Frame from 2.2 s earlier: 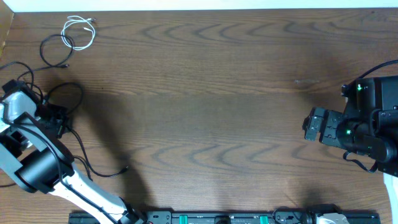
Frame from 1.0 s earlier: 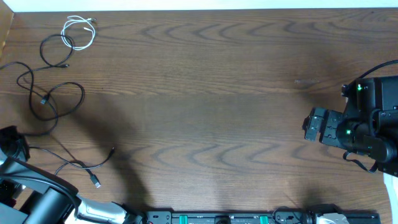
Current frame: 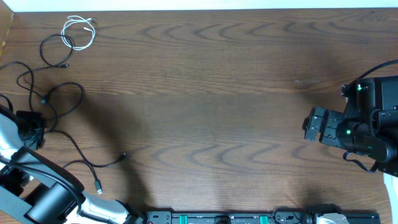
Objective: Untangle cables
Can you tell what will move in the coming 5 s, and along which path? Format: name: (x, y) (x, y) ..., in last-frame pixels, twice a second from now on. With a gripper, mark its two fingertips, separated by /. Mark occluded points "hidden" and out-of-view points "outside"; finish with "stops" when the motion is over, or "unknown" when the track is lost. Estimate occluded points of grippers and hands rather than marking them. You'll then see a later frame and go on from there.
left gripper: (44, 128)/(43, 133) (56, 120)/(53, 150) (86, 123)/(81, 148) (72, 102)/(96, 116) (107, 140)/(141, 150) (118, 170)/(157, 173) (117, 169)/(156, 172) (124, 139)/(159, 146) (124, 121)/(159, 131) (116, 119)/(152, 123) (116, 122)/(150, 122)

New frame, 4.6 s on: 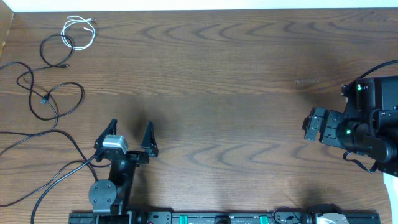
right gripper: (305, 123)/(345, 128) (305, 123)/(345, 128) (305, 123)/(345, 128) (305, 123)/(345, 128) (305, 123)/(345, 128) (306, 124)/(347, 129) (307, 124)/(348, 129) (301, 121)/(341, 124) (290, 124)/(329, 124) (292, 121)/(329, 121) (294, 123)/(330, 121)

